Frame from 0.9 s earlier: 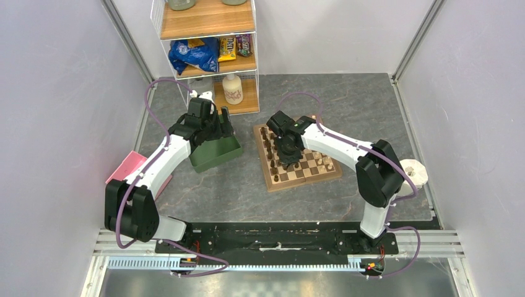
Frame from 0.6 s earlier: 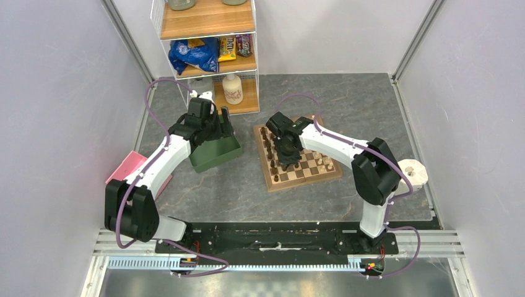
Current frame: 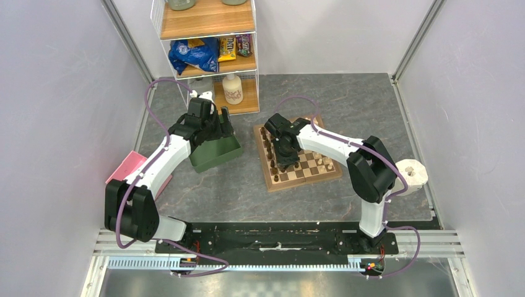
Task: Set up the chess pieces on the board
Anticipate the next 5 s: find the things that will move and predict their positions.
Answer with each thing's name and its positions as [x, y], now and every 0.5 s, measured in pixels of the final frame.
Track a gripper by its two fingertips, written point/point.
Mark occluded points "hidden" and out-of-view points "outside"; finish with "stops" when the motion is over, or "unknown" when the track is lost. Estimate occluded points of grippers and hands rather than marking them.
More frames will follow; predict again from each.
dark chess pawn: [297, 165] [297, 165] [297, 165] [294, 167] [288, 172] [285, 176] stops
robot's left gripper: [212, 134]/[232, 130] [213, 134]/[233, 130] [214, 134]/[233, 131] [214, 134]/[233, 131] [214, 134]/[233, 131] [214, 134]/[233, 131] [214, 134]/[233, 131] [214, 134]/[233, 131] [212, 134]/[233, 130] [205, 132]/[226, 126] [200, 131]/[221, 124]
robot's right gripper: [281, 168]/[285, 168] [289, 156]/[296, 156] [294, 163]/[301, 162] [296, 164]/[297, 164] [286, 172]/[287, 172] [285, 174]/[286, 174] [284, 176]/[286, 176] [284, 168]/[294, 166] [321, 130]/[343, 133] [340, 117]/[362, 126] [335, 111]/[356, 118]

